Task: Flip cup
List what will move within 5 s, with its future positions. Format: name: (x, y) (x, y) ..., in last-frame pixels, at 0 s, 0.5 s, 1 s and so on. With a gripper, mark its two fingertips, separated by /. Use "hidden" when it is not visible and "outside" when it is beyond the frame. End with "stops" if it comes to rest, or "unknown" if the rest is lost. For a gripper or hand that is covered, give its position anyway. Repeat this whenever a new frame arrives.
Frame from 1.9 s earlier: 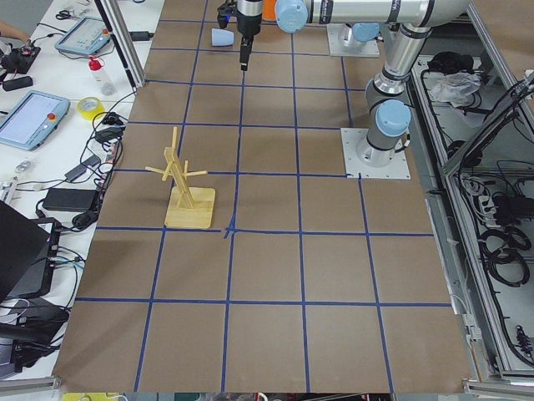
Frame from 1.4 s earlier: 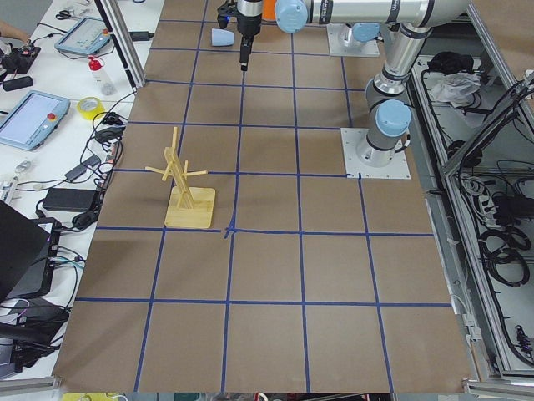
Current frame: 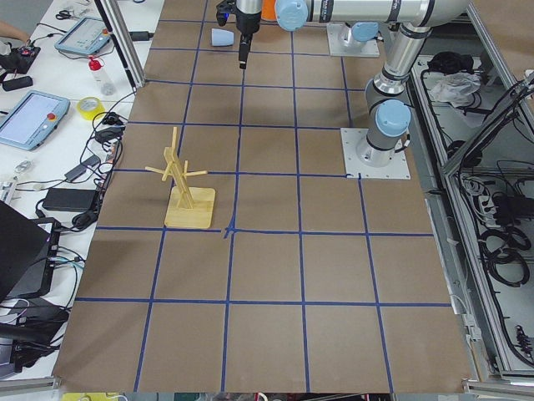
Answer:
light blue cup: (222, 38) (222, 38) (222, 38) (222, 38) (221, 37) (220, 37) (218, 37) (216, 44) (214, 54) (217, 68) (221, 79)
robot's right gripper: (245, 4)/outside (233, 23)/(233, 11) (225, 37)/(226, 25) (225, 42)/(227, 31) (222, 44)/(223, 33) (219, 45)/(221, 36) (217, 43)/(218, 34) (213, 49)/(211, 39) (218, 61)/(210, 51) (226, 73)/(211, 66) (230, 88)/(214, 83)

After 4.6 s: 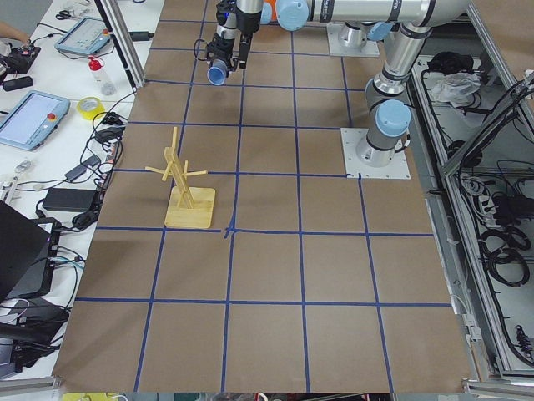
light blue cup: (218, 73) (222, 81) (226, 90) (229, 92) (231, 95) (232, 95) (232, 95) (232, 95) (232, 95) hidden hidden
robot's left gripper: (243, 69)/(246, 53) (243, 69)/(246, 53) (243, 69)/(246, 53) (243, 69)/(246, 53) (242, 69)/(246, 53) (242, 69)/(246, 53) (242, 69)/(245, 53) (242, 69)/(245, 53) (242, 76)/(245, 59) (238, 91)/(240, 70) (233, 95)/(233, 73)
robot's right gripper: (228, 78)/(212, 71) (230, 90)/(214, 86) (235, 93)/(219, 89) (238, 96)/(222, 92) (240, 98)/(224, 94) (241, 99)/(223, 96) (241, 94)/(222, 89) (235, 78)/(218, 68) (224, 51)/(214, 38) (222, 14)/(220, 2) outside

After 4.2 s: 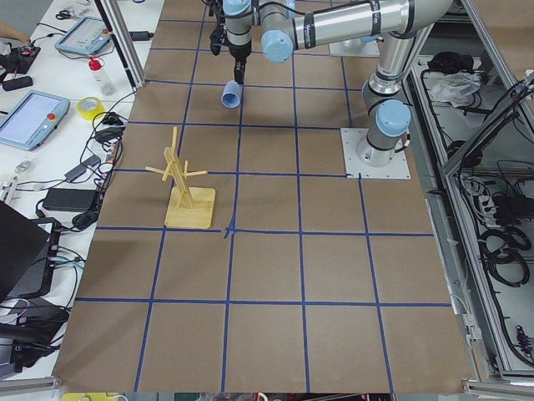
light blue cup: (232, 95) hidden hidden hidden (222, 86) (215, 94) (205, 108) (195, 121) (198, 127) (203, 132) (205, 134)
robot's left gripper: (241, 84)/(244, 64) (236, 93)/(237, 71) (230, 98)/(229, 77) (230, 96)/(230, 79) (224, 84)/(223, 81) (212, 73)/(212, 71) (197, 88)/(197, 87) (194, 109)/(194, 109) (198, 121)/(199, 120) (201, 125)/(202, 123) (201, 118)/(205, 104)
robot's right gripper: (219, 31)/(212, 19) (229, 2)/outside outside outside outside outside outside outside stops

